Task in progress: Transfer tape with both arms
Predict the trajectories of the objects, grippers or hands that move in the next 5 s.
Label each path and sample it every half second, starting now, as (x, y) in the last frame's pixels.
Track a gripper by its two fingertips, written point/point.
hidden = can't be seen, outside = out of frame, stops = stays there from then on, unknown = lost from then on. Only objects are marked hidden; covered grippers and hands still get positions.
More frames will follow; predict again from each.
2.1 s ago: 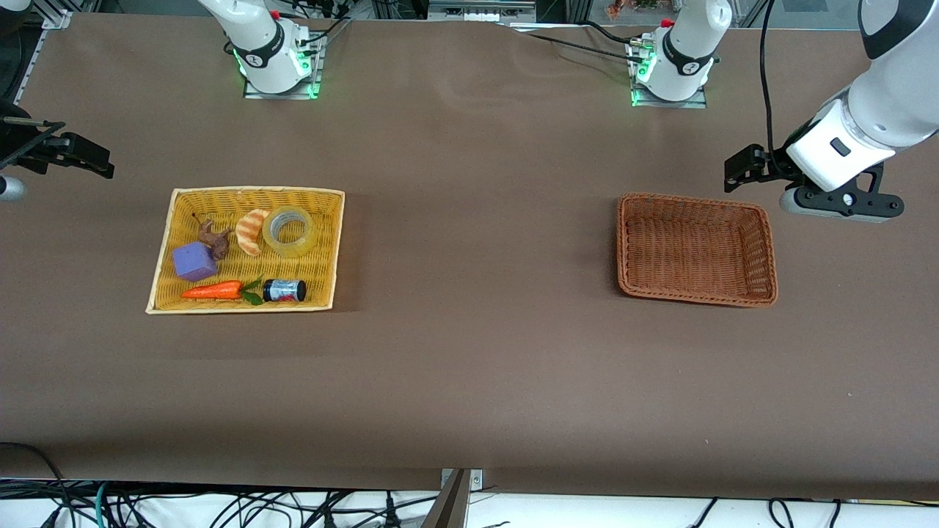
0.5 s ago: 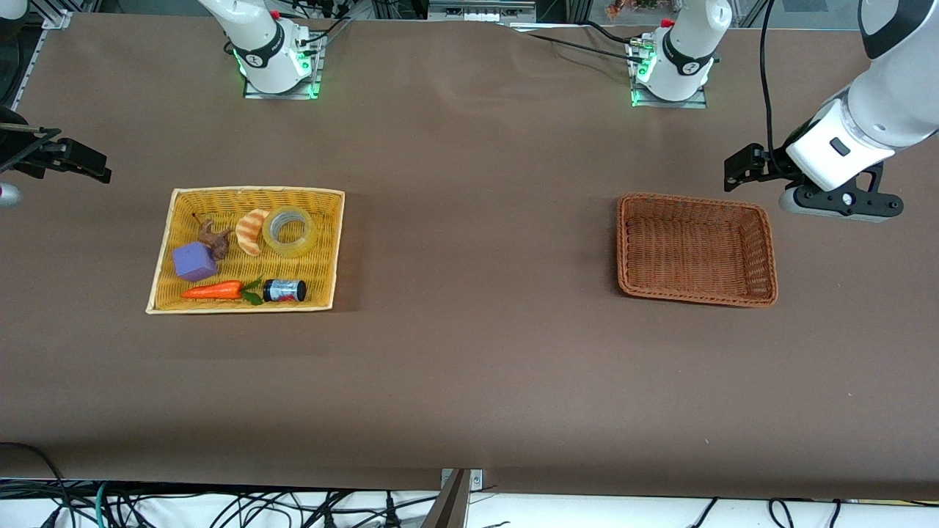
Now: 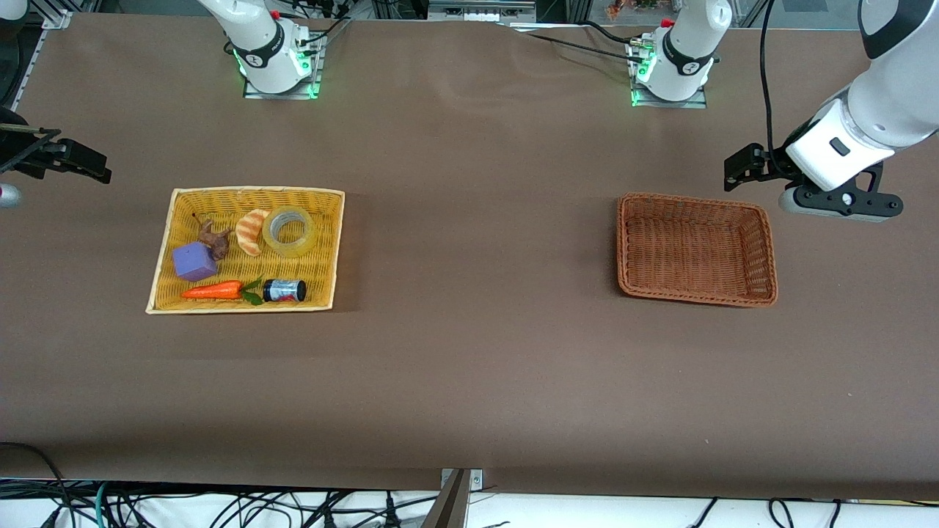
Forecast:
yellow tape roll: (289, 232) (289, 232) (289, 232) (289, 232) (289, 232) (289, 232) (289, 232) (289, 232) (288, 234) (307, 231) (361, 213)
robot's right gripper: (46, 173)/(106, 177) (46, 173)/(106, 177) (45, 173)/(106, 177) (64, 175)/(123, 178) (159, 220)/(204, 221) (257, 215)/(296, 220) (269, 222)/(306, 226) (297, 225)/(330, 230) (307, 232)/(319, 232) (286, 236)/(295, 235) (357, 214)/(367, 215)

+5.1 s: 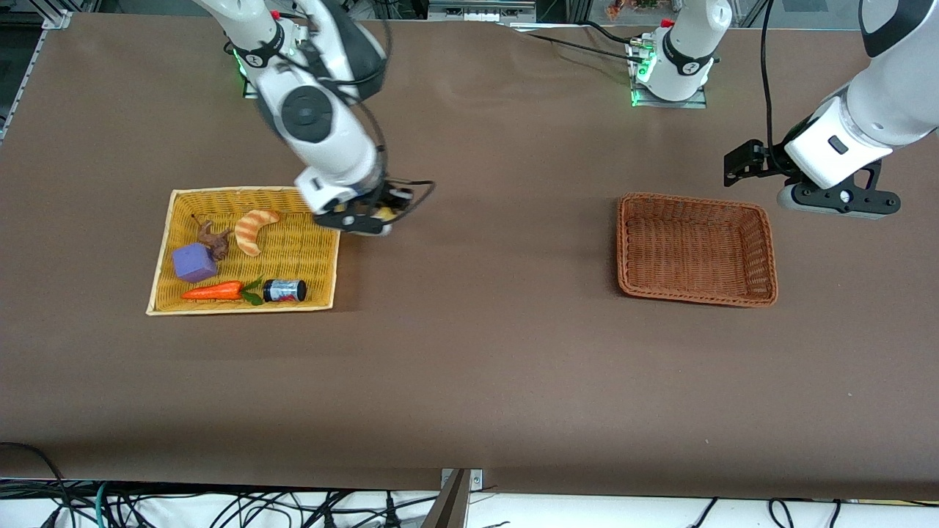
yellow tape roll: (373, 210) hidden hidden hidden (464, 226) (464, 226) (464, 226) (464, 226) (477, 230) (519, 227) (598, 218)
robot's left gripper: (728, 180)/(784, 187) (728, 180)/(784, 186) (724, 182)/(778, 189) (704, 204)/(754, 212) (626, 218)/(669, 218) (520, 222)/(561, 212) (475, 225)/(511, 214) (469, 222)/(500, 214) (485, 221)/(494, 219) (543, 225)/(553, 224) (626, 217)/(638, 219)
robot's right gripper: (385, 209)/(395, 211) (452, 218)/(461, 221) (471, 226)/(480, 228) (474, 229)/(490, 232) (384, 234)/(430, 237) (206, 245)/(259, 245) (88, 238)/(138, 242) (76, 241)/(127, 242) outside/(61, 201) (20, 192)/(88, 193) (20, 192)/(88, 193)

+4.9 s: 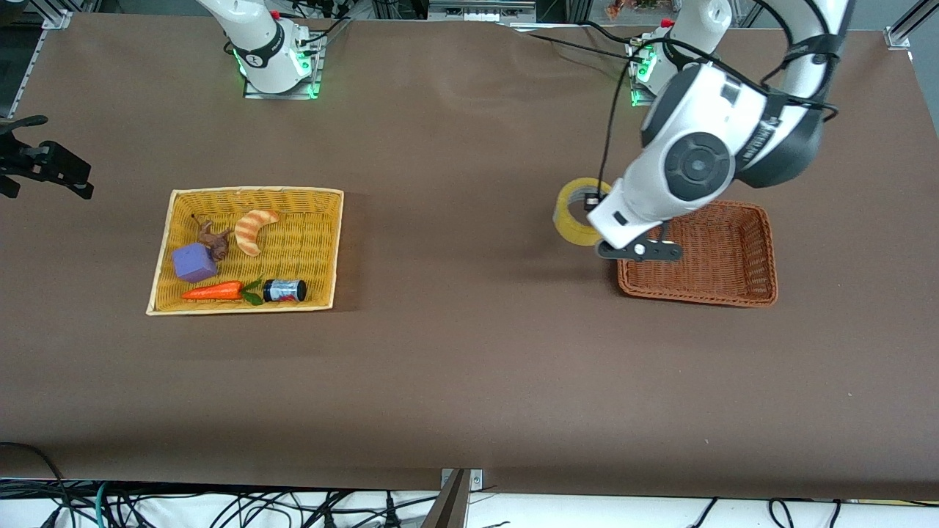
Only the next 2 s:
yellow tape roll: (585, 211) (641, 240) (659, 255) stops
robot's left gripper: (608, 210)/(619, 211) (661, 240)/(671, 242) (675, 255)/(684, 257) (682, 260)/(691, 263) (676, 255)/(703, 264)

